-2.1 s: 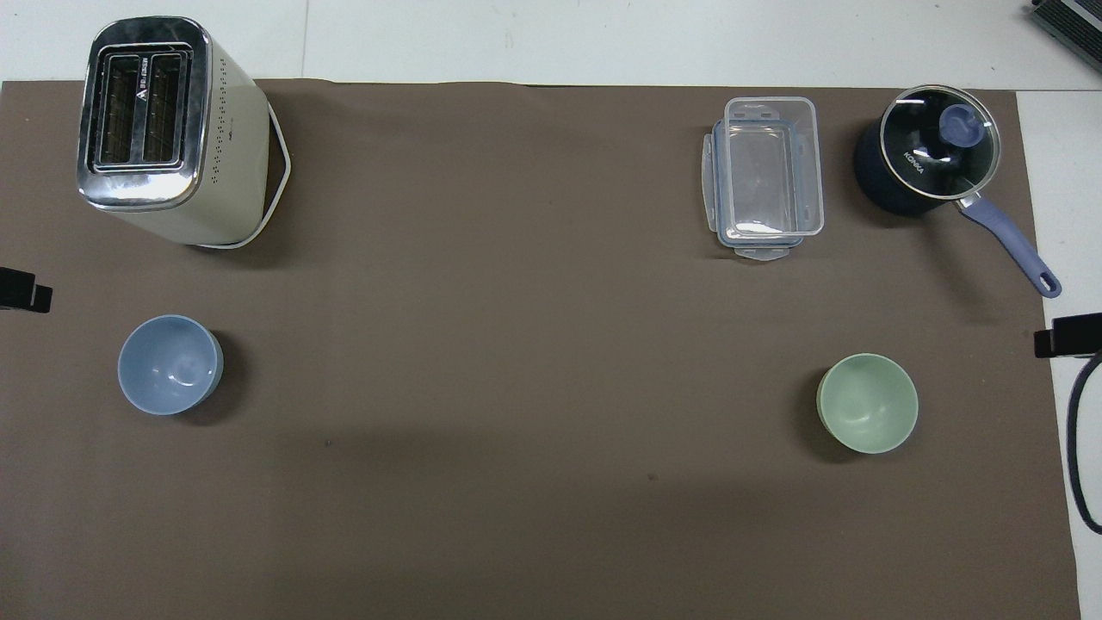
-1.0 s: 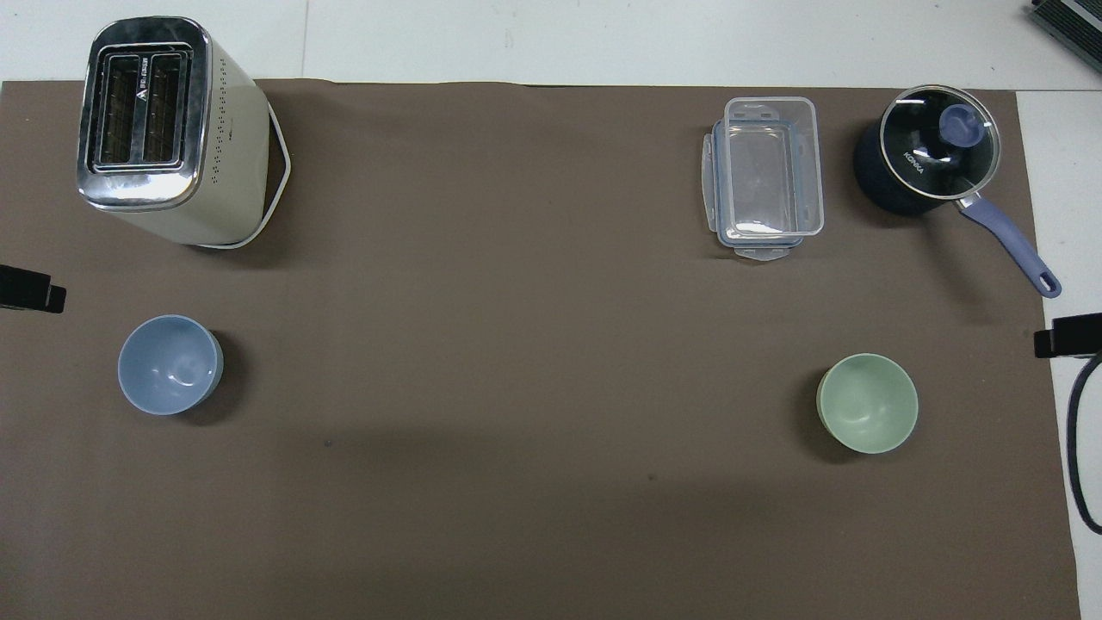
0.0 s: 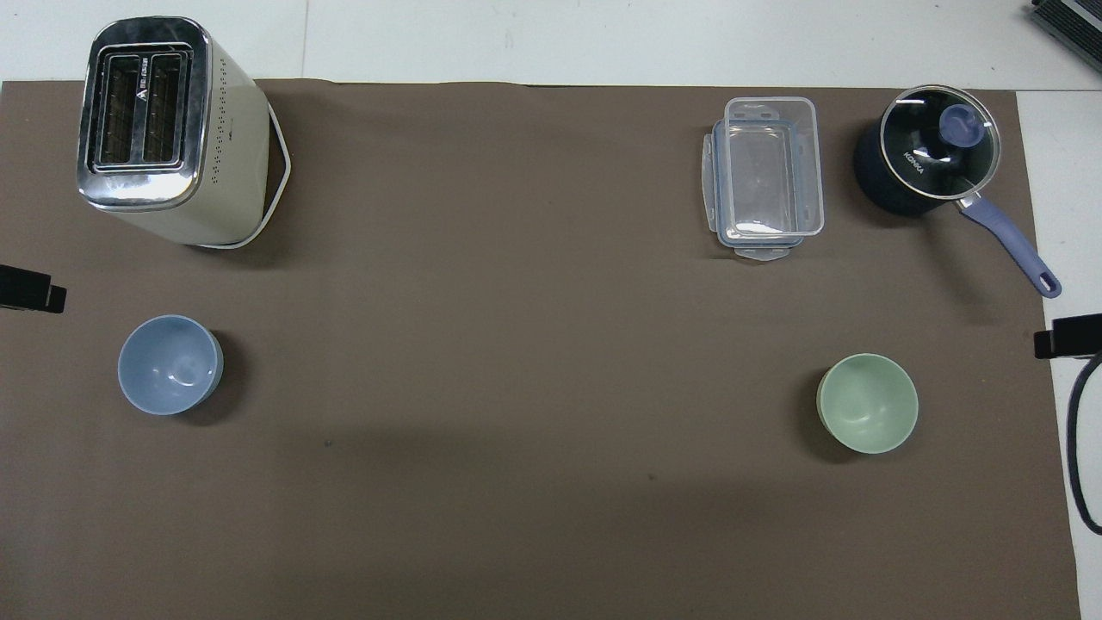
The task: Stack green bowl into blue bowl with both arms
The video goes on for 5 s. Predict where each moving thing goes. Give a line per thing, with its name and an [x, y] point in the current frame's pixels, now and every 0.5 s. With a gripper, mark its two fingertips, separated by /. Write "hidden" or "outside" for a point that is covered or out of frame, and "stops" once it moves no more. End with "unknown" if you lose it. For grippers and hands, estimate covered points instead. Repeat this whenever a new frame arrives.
robot's left gripper: [51, 298]/outside [51, 298]/outside [52, 298]/outside [48, 298]/outside [47, 298]/outside [46, 298]/outside [45, 298]/outside [40, 304]/outside [26, 317]/outside [48, 341]/outside [110, 357]/[53, 354]

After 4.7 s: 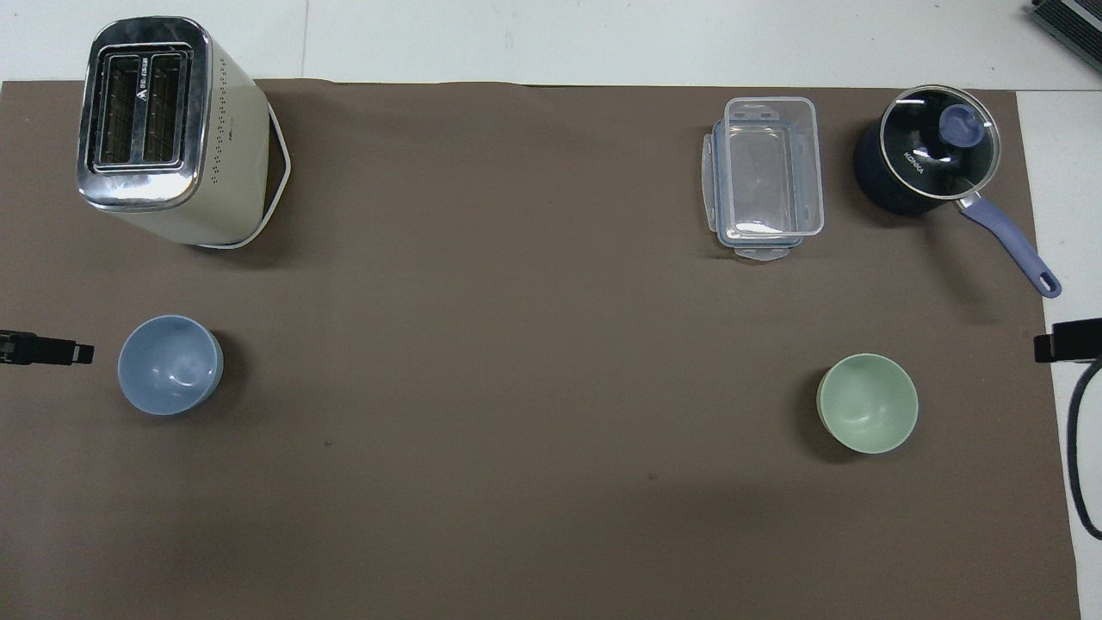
blue bowl: [170, 365] [170, 365] [170, 365] [171, 365] [174, 371] [200, 363] [320, 360] [440, 375] [521, 380] [542, 371] [551, 367]
robot's left gripper: [82, 353]/[20, 348] [127, 359]/[76, 356] [145, 360]/[102, 359] [149, 369]/[123, 368] [142, 370]/[139, 370] [165, 358]/[161, 357] [280, 353]/[277, 353] [405, 374]/[401, 374] [482, 383]/[479, 383] [509, 377]/[506, 378] [527, 365]/[492, 372]

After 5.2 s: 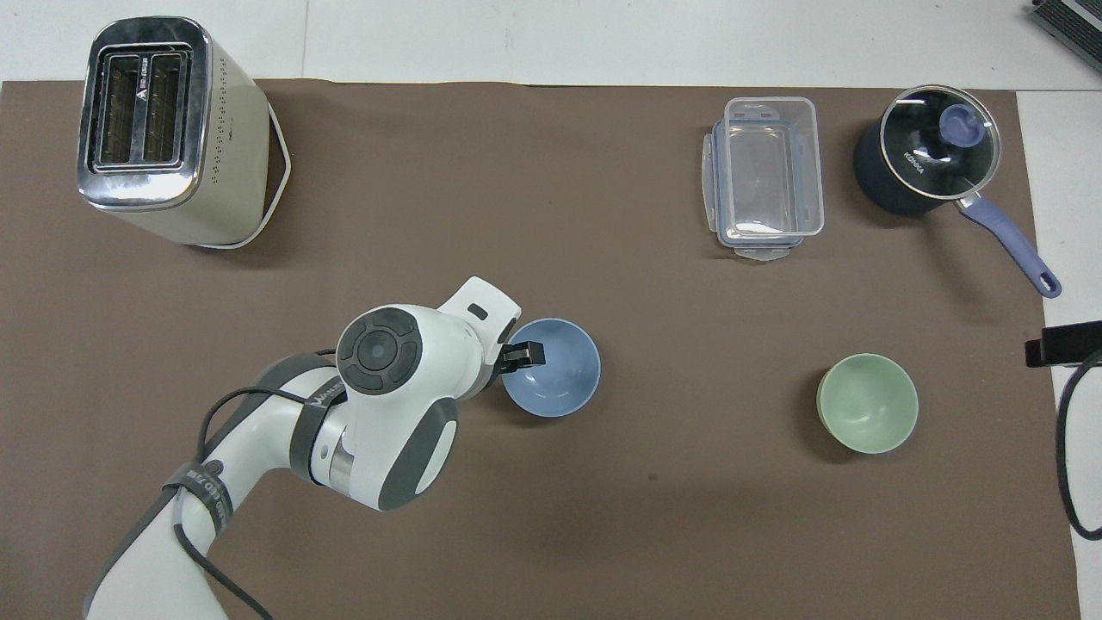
green bowl: [868, 403] [868, 403] [868, 403] [868, 403] [866, 402] [861, 400] [864, 379] [848, 351] [775, 329] [658, 330] [575, 347]
robot's left gripper: [526, 357]/[470, 367] [454, 334]/[387, 340] [326, 303]/[251, 302] [161, 259]/[71, 256] [96, 282]/outside stops
robot's right gripper: outside/[1040, 353] [1059, 343]/[968, 342] [954, 338]/[882, 344] [929, 365]/[869, 378] [925, 383]/[869, 398] [902, 390]/[888, 393] [908, 371]/[905, 372] [905, 343]/[902, 344] [823, 325]/[819, 325] [701, 326]/[697, 326] [612, 356]/[608, 356]

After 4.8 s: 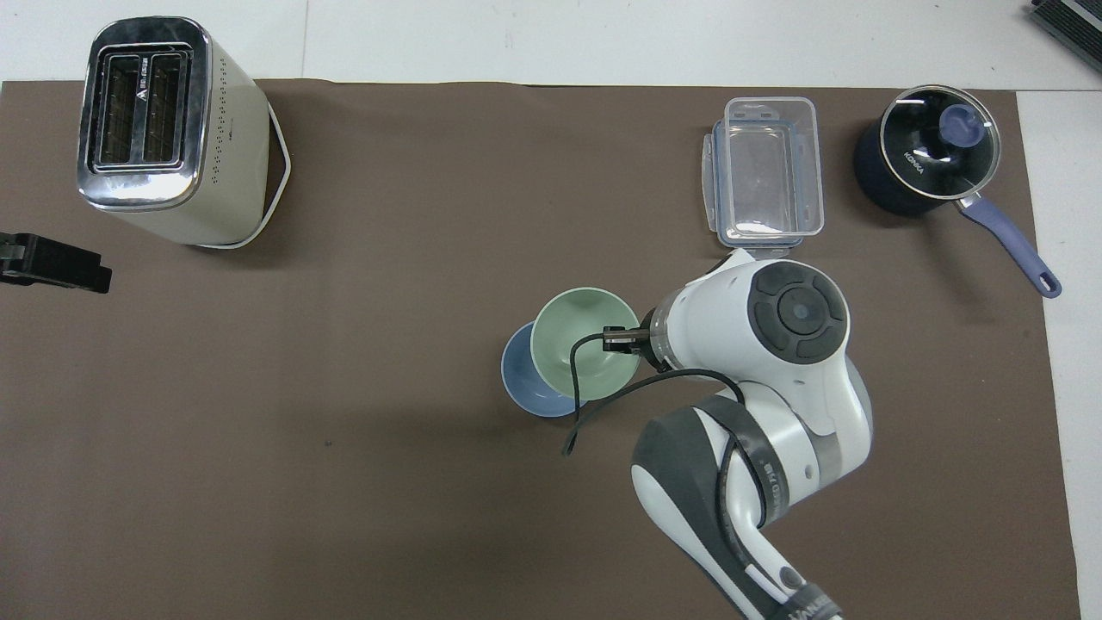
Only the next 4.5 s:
green bowl: [585, 343] [561, 353] [544, 361] stops
robot's right gripper: [636, 347]/[633, 347] [600, 362]/[596, 362] [592, 368]/[589, 368] [590, 367]/[587, 367] [591, 366]/[588, 366] [592, 370]/[588, 370] [620, 362]/[566, 357] [704, 318]/[634, 309] [790, 307]/[705, 292] [886, 308]/[792, 282]

